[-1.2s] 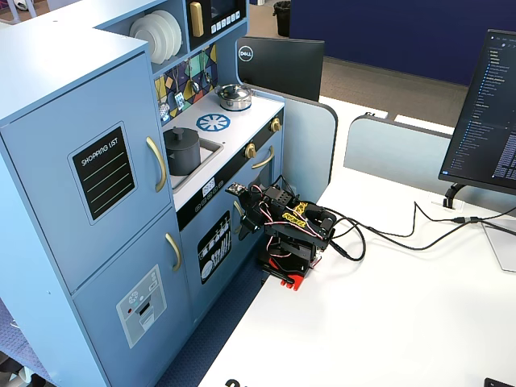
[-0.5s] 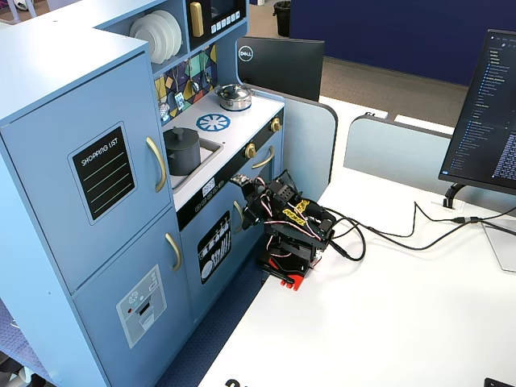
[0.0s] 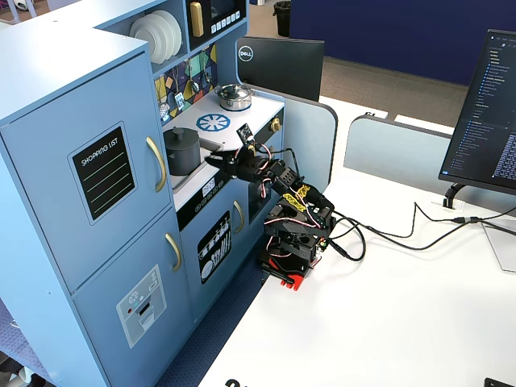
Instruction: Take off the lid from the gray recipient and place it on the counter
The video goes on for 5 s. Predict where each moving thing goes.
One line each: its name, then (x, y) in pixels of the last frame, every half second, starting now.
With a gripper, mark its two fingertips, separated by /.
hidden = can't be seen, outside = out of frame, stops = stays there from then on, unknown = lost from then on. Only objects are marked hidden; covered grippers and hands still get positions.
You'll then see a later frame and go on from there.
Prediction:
gray pot lid: (181, 138) (181, 138) (181, 138) (181, 138) (181, 138) (195, 129) (218, 113) (227, 124) (229, 131) stops
black robot gripper: (205, 159)/(211, 154) (194, 144)/(203, 138) (186, 142)/(197, 135) (177, 140)/(187, 133) (168, 139)/(176, 131) (184, 129)/(189, 123) (214, 112)/(218, 109) (221, 122)/(225, 120) (222, 129)/(227, 126) (218, 132)/(229, 126) (220, 153)/(233, 147)

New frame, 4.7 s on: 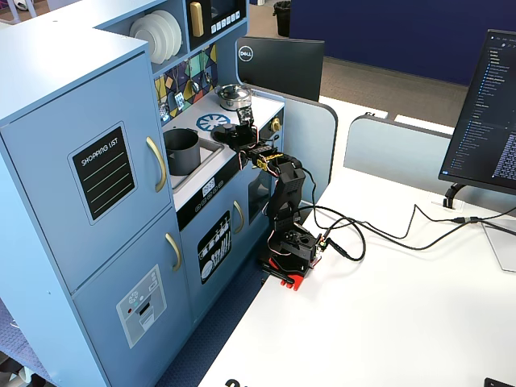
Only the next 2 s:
black robot gripper: (215, 132)/(231, 126) (224, 167)/(235, 162) (232, 202)/(239, 198) (240, 236)/(243, 234) (240, 239)/(243, 236)

